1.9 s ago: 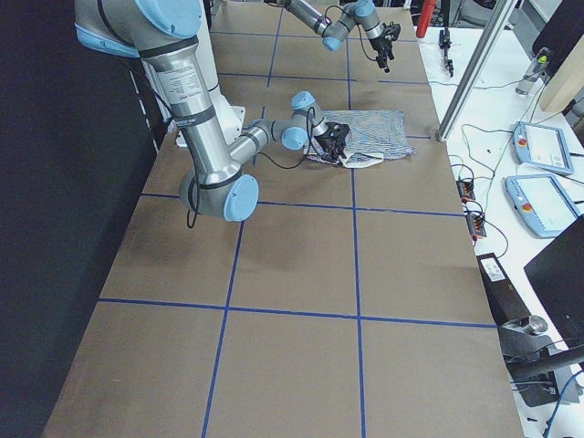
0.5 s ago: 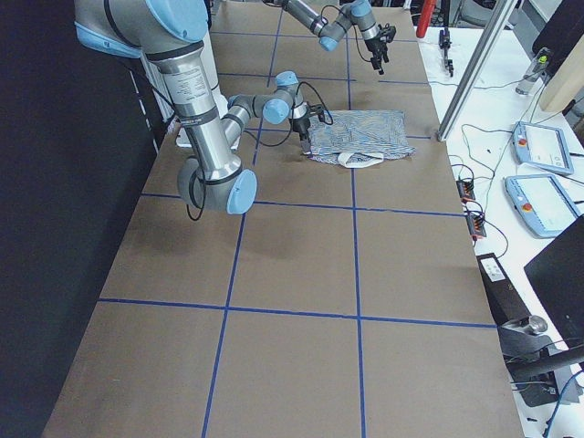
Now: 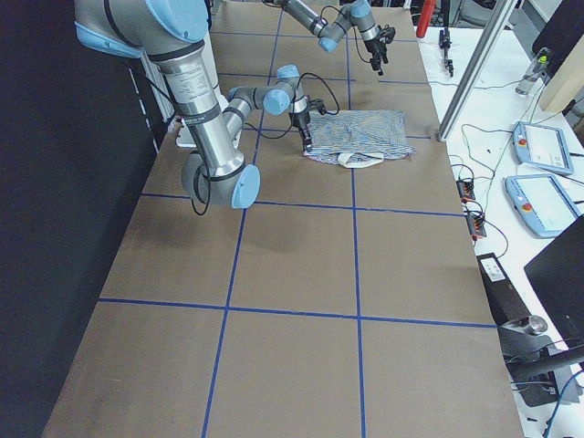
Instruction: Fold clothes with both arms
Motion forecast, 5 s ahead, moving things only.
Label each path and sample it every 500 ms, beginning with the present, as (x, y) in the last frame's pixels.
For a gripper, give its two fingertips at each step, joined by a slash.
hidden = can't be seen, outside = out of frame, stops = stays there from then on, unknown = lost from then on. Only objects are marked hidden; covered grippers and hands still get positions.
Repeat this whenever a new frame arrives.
robot's left gripper: (386, 66)/(381, 77) (385, 66)/(380, 77) (381, 72)/(377, 83) (380, 73)/(376, 83) (368, 78)/(364, 86) (329, 92)/(327, 97) (301, 107)/(302, 113) (298, 114)/(299, 118) stops
robot's right gripper: (309, 150)/(310, 152) (310, 151)/(310, 151) (305, 161)/(305, 161) (303, 161)/(304, 165) (311, 144)/(312, 159) (312, 140)/(310, 160) (314, 144)/(311, 165) stops

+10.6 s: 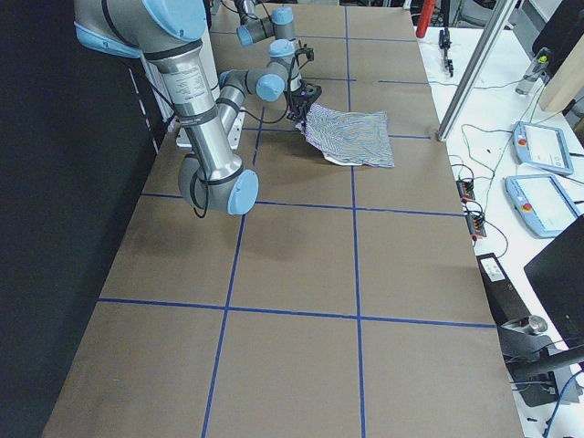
striped shirt: (344, 135) (334, 134) (323, 132) (313, 130) (314, 134) stops
robot's left gripper: (295, 99)/(295, 99) (280, 65)/(280, 65) (301, 74)/(301, 74) (323, 87)/(323, 87) (331, 99)/(331, 99) (333, 103)/(333, 103) (333, 103)/(333, 103) (333, 103)/(333, 103) (334, 101)/(334, 102) (343, 84)/(341, 92) (346, 77)/(344, 87)
robot's right gripper: (305, 125)/(304, 125) (284, 107)/(283, 108) (291, 115)/(290, 115) (310, 127)/(309, 128) (324, 135)/(323, 136) (329, 139)/(328, 139) (330, 139)/(330, 140) (332, 141)/(331, 141) (333, 141)/(332, 142) (334, 125)/(326, 137) (321, 123)/(315, 137)

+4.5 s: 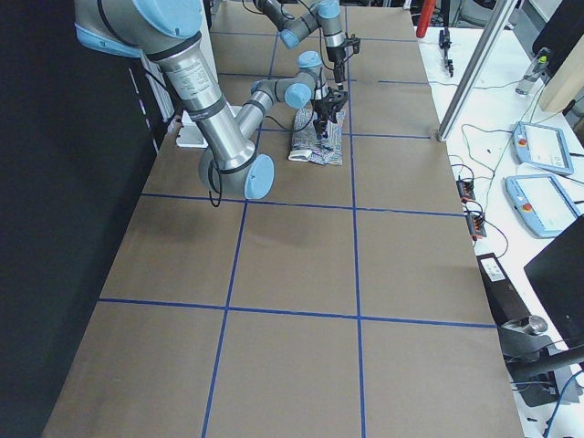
robot's left gripper: (343, 84)/(341, 92) (346, 77)/(344, 87) (346, 77)/(343, 87) (346, 78)/(343, 87) (345, 78)/(343, 87) (329, 96)/(328, 106) (321, 112)/(320, 122) (328, 112)/(328, 123) (352, 107)/(353, 119) (371, 94)/(369, 105) (373, 89)/(370, 99)
robot's right gripper: (334, 125)/(326, 138) (321, 123)/(315, 137) (321, 130)/(317, 144) (345, 136)/(341, 148) (376, 145)/(372, 157) (382, 141)/(379, 154) (382, 139)/(379, 152) (382, 139)/(379, 152) (381, 139)/(379, 152) (370, 130)/(367, 144) (346, 130)/(346, 142)

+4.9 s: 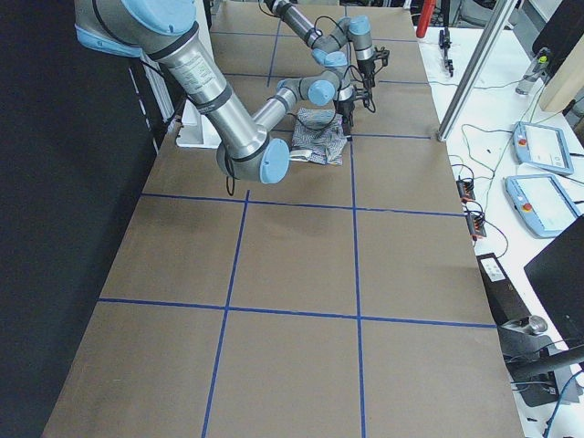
robot's right gripper: (351, 128)/(350, 141) (333, 138)/(335, 148) (331, 146)/(331, 147) (343, 151)/(343, 151) (353, 151)/(356, 156) (348, 140)/(351, 151) (340, 140)/(340, 147) (338, 144)/(338, 150) (339, 148)/(339, 148) (347, 151)/(347, 151) (350, 150)/(350, 154)

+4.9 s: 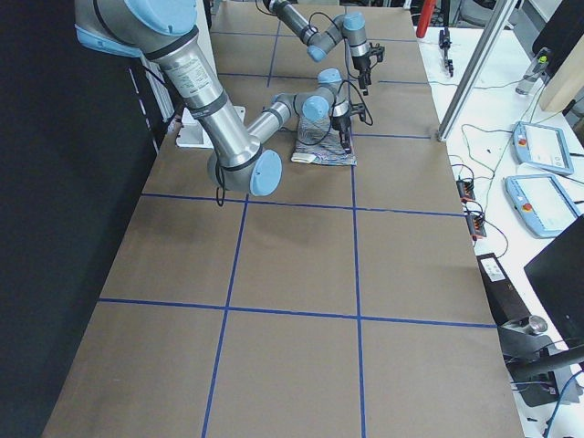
robot's left gripper: (369, 87)/(366, 97) (362, 93)/(360, 102) (346, 107)/(347, 111) (340, 112)/(341, 115) (339, 111)/(340, 115) (339, 113)/(340, 113) (339, 108)/(339, 108) (340, 105)/(340, 105) (349, 81)/(347, 87) (356, 38)/(348, 49) (352, 4)/(344, 14)
robot's right gripper: (349, 152)/(349, 153) (361, 141)/(362, 153) (369, 137)/(370, 152) (369, 138)/(371, 153) (369, 138)/(370, 154) (368, 140)/(370, 155) (368, 141)/(370, 156) (367, 142)/(369, 157) (370, 155)/(373, 170) (368, 208)/(379, 227) (324, 286)/(335, 314)

